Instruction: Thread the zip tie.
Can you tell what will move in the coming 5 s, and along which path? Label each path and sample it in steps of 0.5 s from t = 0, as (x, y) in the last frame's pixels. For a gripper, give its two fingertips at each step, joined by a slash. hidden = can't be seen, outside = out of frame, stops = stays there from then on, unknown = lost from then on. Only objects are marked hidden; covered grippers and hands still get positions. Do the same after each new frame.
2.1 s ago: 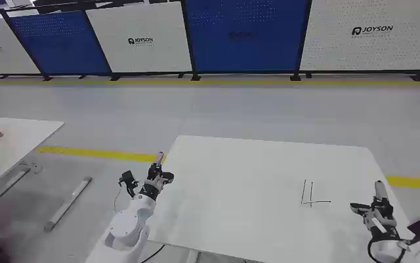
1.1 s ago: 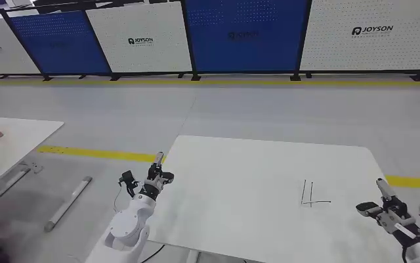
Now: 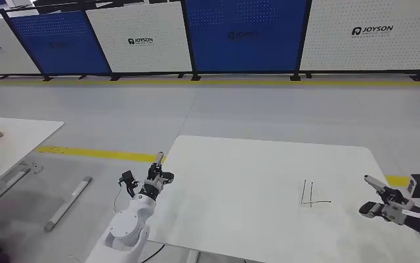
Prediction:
robot's right gripper: (366, 176)/(361, 207) (359, 179)/(357, 210) (344, 185)/(357, 214) (343, 184)/(355, 212) (328, 187)/(338, 209) (326, 188)/(338, 210) (324, 190)/(337, 209) (324, 194)/(333, 209) (325, 197)/(331, 207) (325, 198)/(329, 205) (326, 201)/(326, 201)

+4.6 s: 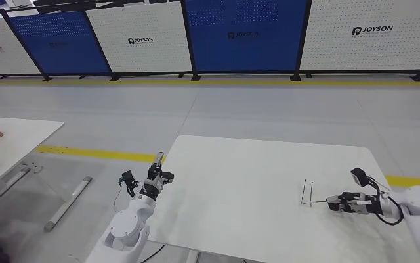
black zip tie: (317, 202) (318, 201) (315, 194) (312, 186) (302, 179) (292, 174) (274, 174) (267, 178) (259, 181) (253, 185) (251, 186)
robot's left gripper: (169, 173)/(160, 151) (169, 173)/(160, 151) (169, 173)/(160, 151) (169, 173)/(160, 151) (181, 171)/(176, 152) (207, 178)/(207, 165) (232, 199)/(231, 189) (238, 205)/(235, 186) (246, 205)/(244, 183) (252, 195)/(251, 170) (247, 189)/(245, 165)
robot's right gripper: (325, 199)/(328, 204) (326, 200)/(326, 200) (334, 188)/(334, 188) (317, 181)/(317, 181) (306, 174)/(306, 175) (306, 174)/(306, 175) (280, 178)/(280, 178) (272, 179)/(272, 179) (268, 181)/(268, 181) (260, 187)/(259, 187) (259, 187)/(259, 187)

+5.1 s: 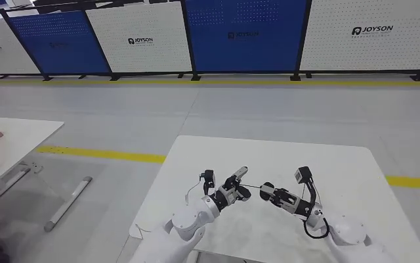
black zip tie: (251, 186) (251, 186) (251, 186) (250, 186) (249, 185) (244, 182) (236, 174) (235, 168) (232, 162) (226, 153) (219, 144)
robot's left gripper: (247, 189)/(246, 165) (251, 190)/(250, 171) (255, 180)/(255, 180) (252, 186)/(254, 177) (253, 183)/(253, 182) (246, 175)/(246, 175) (241, 174)/(241, 174) (238, 163)/(238, 163) (237, 160)/(237, 160) (227, 147)/(227, 147) (224, 144)/(224, 144)
robot's right gripper: (259, 187)/(259, 187) (259, 187)/(259, 187) (259, 187)/(259, 187) (259, 187)/(259, 187) (259, 187)/(259, 187) (270, 178)/(267, 186) (286, 177)/(279, 191) stops

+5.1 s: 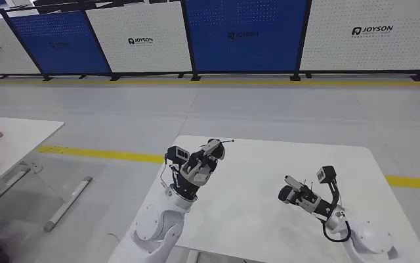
black zip tie: (217, 143) (213, 138) (228, 161) (228, 175) (230, 181) (230, 177) (224, 168) (228, 176) (234, 186) (235, 190) (235, 184)
robot's left gripper: (219, 138)/(218, 138) (214, 133)/(213, 133) (231, 160)/(231, 160) (230, 170)/(230, 170) (234, 178)/(234, 178) (234, 175)/(234, 174) (226, 162)/(226, 162) (238, 180)/(238, 180) (237, 184)/(237, 184) (239, 185)/(240, 185) (238, 181)/(238, 181)

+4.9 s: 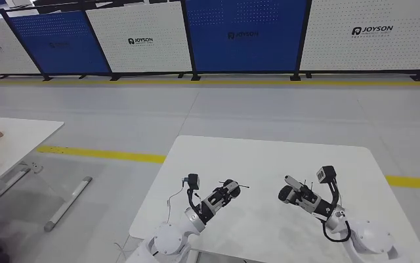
robot's right gripper: (286, 177)/(279, 191) (286, 177)/(279, 191) (287, 177)/(280, 191) (286, 177)/(279, 191) (287, 182)/(296, 191) (288, 197)/(306, 202) (300, 175)/(325, 184) (300, 178)/(331, 188) (298, 182)/(331, 192) (295, 180)/(328, 189) (295, 180)/(330, 188)

